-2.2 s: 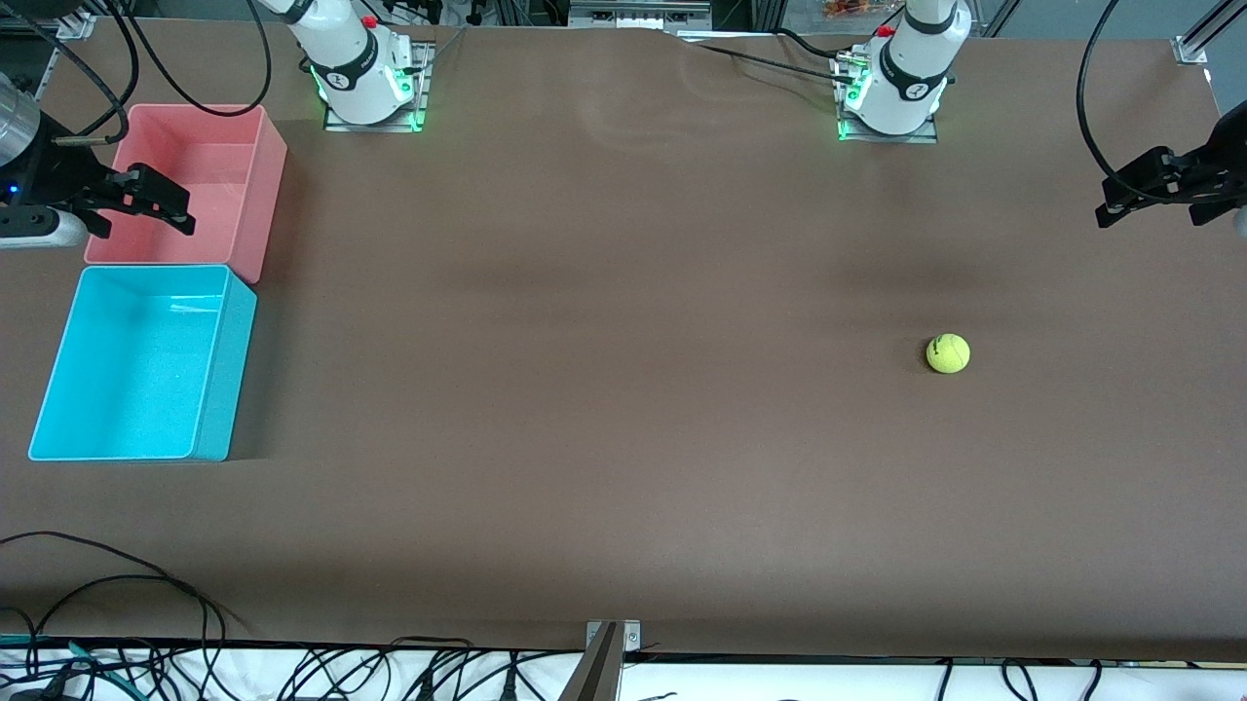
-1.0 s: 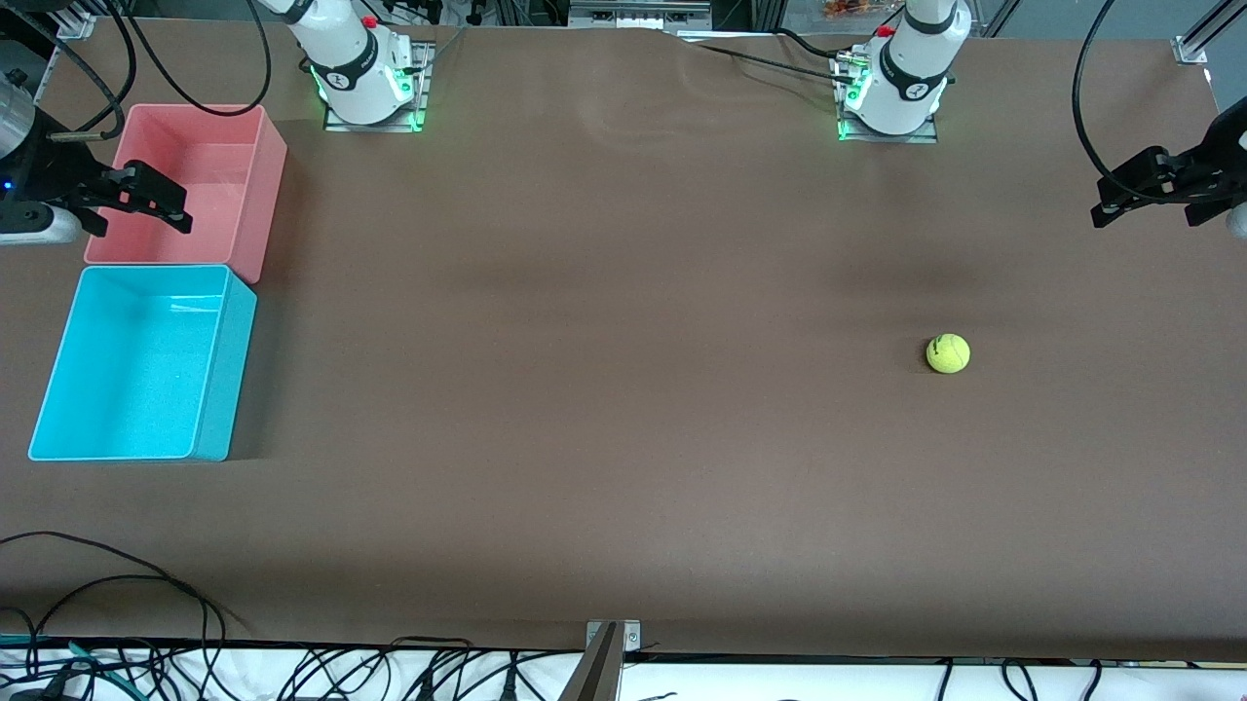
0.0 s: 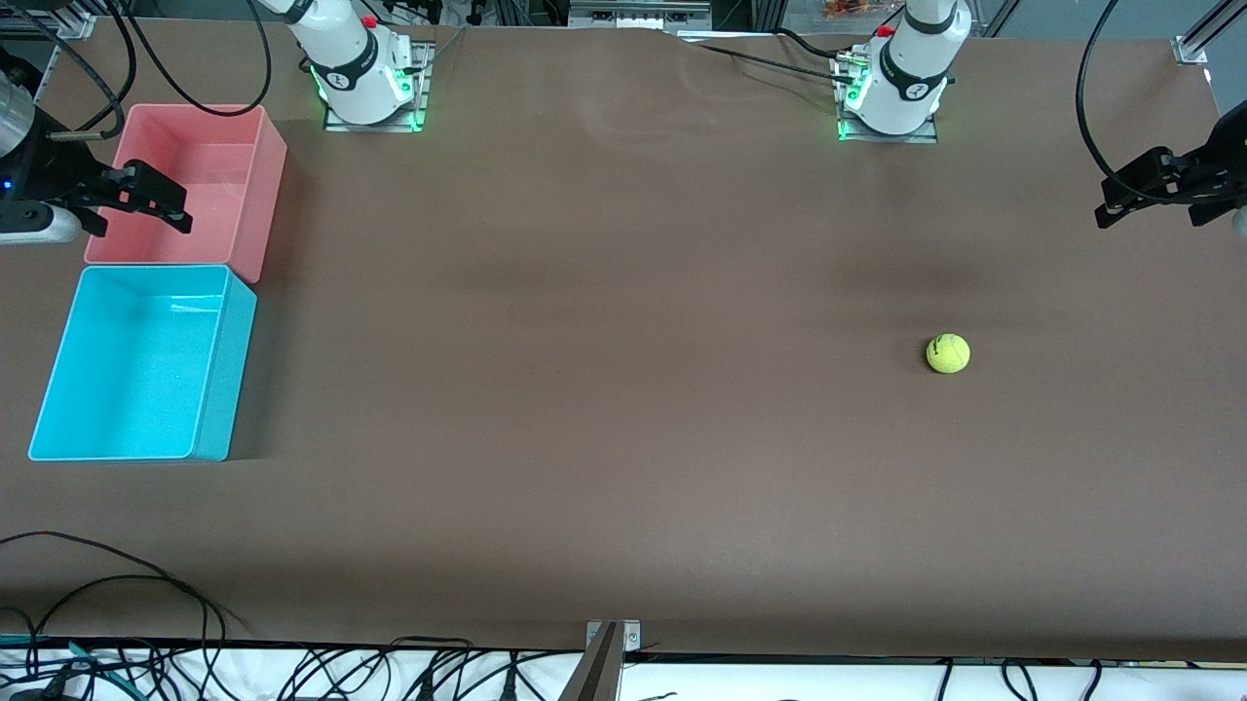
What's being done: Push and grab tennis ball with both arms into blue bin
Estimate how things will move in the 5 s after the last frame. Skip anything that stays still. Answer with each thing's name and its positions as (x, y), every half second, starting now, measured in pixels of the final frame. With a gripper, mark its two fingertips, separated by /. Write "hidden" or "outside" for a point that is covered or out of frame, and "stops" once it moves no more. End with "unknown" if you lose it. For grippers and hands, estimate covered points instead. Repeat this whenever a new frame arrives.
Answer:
robot's left gripper: (1102, 218)/(1188, 216) (1102, 218)/(1188, 216) (1102, 218)/(1188, 216) (1102, 218)/(1188, 216) (1102, 218)/(1188, 216) (1102, 218)/(1188, 217) (1102, 219)/(1188, 217) (1102, 219)/(1188, 217) (1095, 225)/(1181, 224) (1060, 254)/(1139, 253) (1050, 270)/(1121, 266)

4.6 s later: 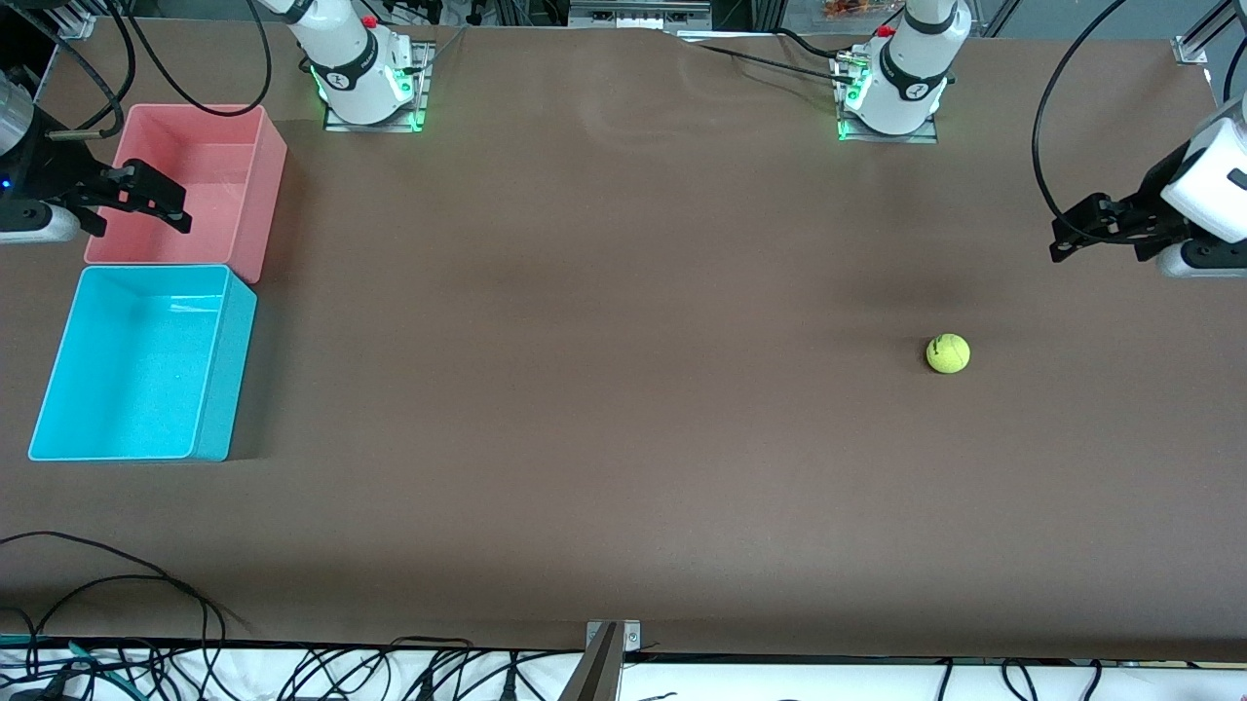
robot's left gripper: (1056, 251)/(1134, 250) (1048, 273)/(1118, 269) (1039, 289)/(1106, 284) (1018, 322)/(1082, 319) (989, 335)/(1048, 332) (980, 327)/(1027, 334) (1005, 328)/(1019, 337) (1005, 329)/(1011, 337) (996, 334)/(999, 341) (991, 336)/(992, 342) (985, 347)/(986, 351)

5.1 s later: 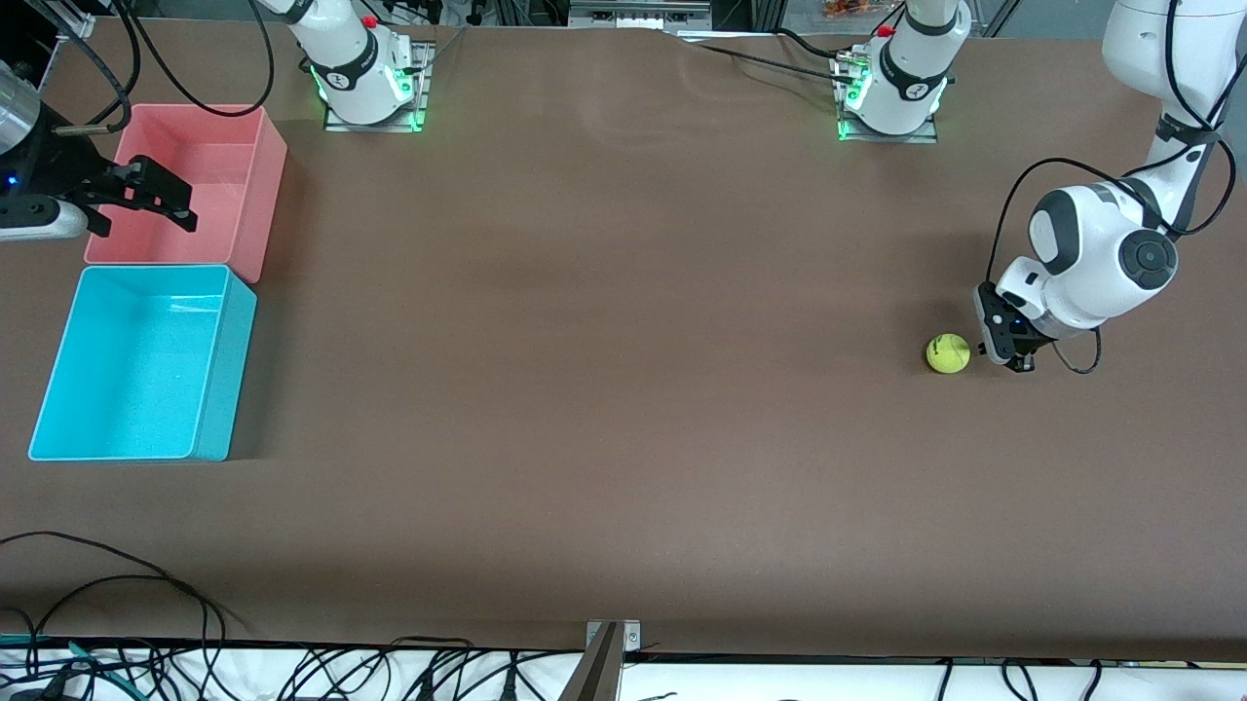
yellow tennis ball: (947, 352) (947, 352) (863, 365) (739, 376) (619, 380) (523, 376) (443, 368) (385, 360) (358, 354) (340, 352) (338, 359)
robot's left gripper: (985, 348)/(986, 352) (976, 351)/(977, 355) (896, 365)/(898, 369) (902, 364)/(909, 378) (942, 346)/(964, 382) (991, 334)/(1030, 381) (1029, 308)/(1078, 357) (1094, 266)/(1153, 318) (1111, 244)/(1184, 291) (1117, 203)/(1197, 231) (1090, 187)/(1174, 204)
robot's right gripper: (111, 230)/(190, 224) (114, 230)/(193, 224) (115, 230)/(194, 224) (116, 230)/(195, 224) (154, 287)/(228, 280) (236, 361)/(302, 352) (287, 364)/(345, 361) (313, 350)/(366, 350) (323, 349)/(374, 349) (325, 349)/(376, 348) (310, 357)/(363, 353)

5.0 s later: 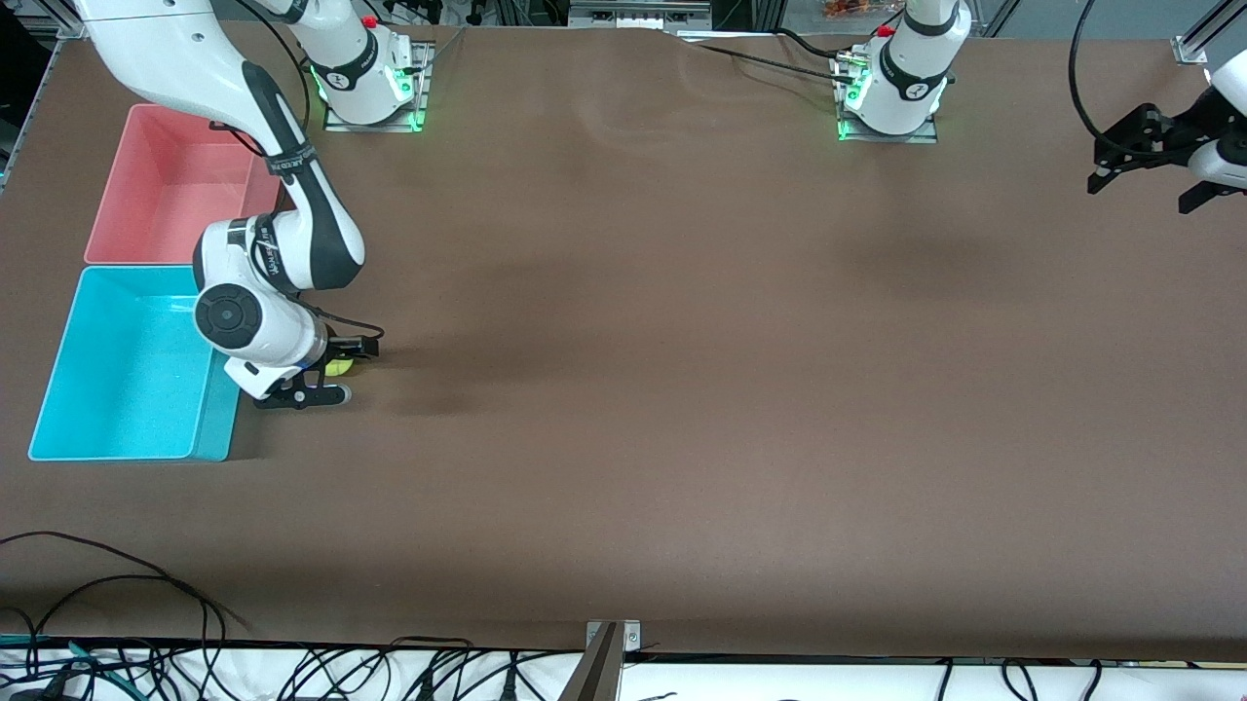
yellow tennis ball: (337, 358) (343, 362) (347, 362) hidden hidden (319, 366) (273, 349) (219, 329) (171, 310) (187, 299) (200, 302)
robot's right gripper: (311, 357)/(364, 354) (313, 356)/(367, 351) (313, 363)/(367, 359) (324, 361)/(362, 361) (316, 363)/(354, 363) (302, 368)/(343, 370) (199, 364)/(241, 368) (123, 328)/(164, 330) (157, 315)/(194, 315) (174, 301)/(209, 300) (164, 303)/(215, 301)

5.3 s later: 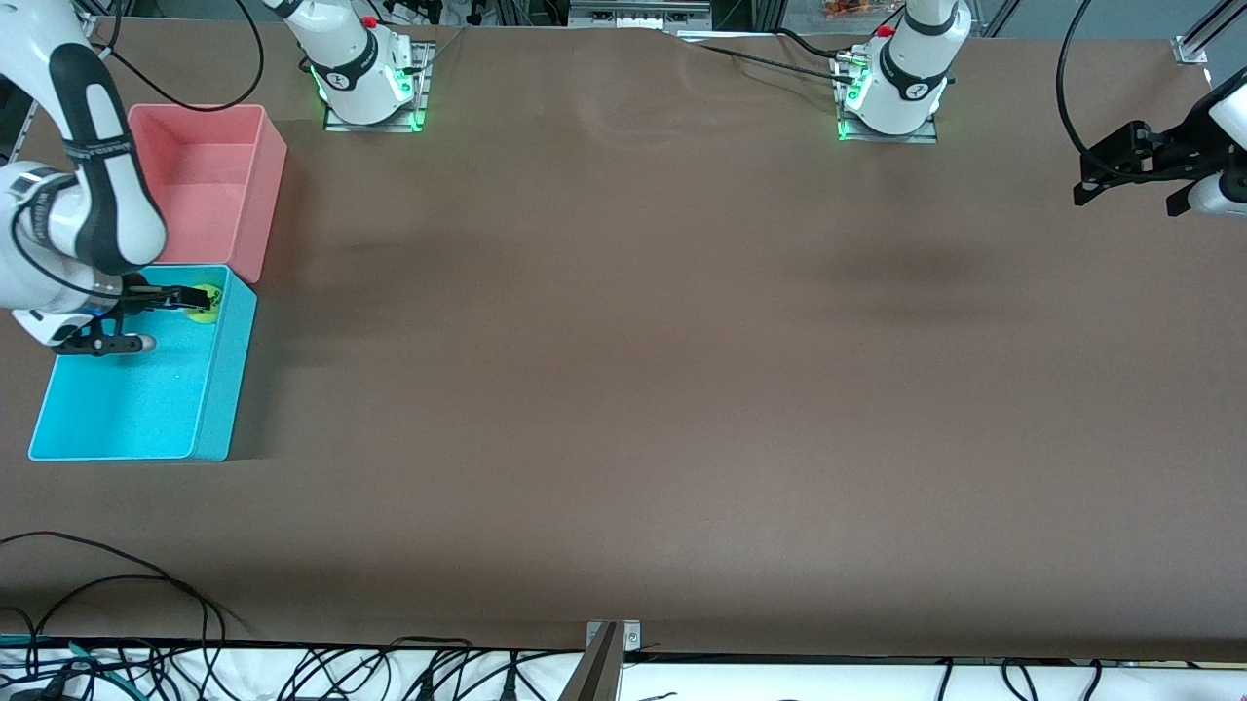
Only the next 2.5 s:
robot's right gripper: (152, 305)/(204, 304) (83, 300)/(141, 298) (42, 274)/(106, 274) (56, 266)/(125, 268) (77, 221)/(149, 222) (77, 224)/(151, 224)

